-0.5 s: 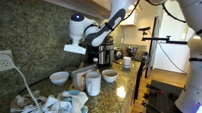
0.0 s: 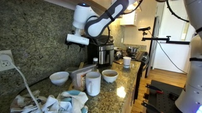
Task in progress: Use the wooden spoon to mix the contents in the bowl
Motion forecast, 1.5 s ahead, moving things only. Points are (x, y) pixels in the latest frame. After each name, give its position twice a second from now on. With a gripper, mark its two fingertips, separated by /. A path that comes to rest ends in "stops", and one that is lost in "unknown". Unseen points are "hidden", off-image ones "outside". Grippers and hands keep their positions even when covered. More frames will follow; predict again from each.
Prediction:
gripper: (79, 50)/(68, 48) (86, 54)/(74, 54) (97, 57)/(85, 59) (100, 63)/(88, 64)

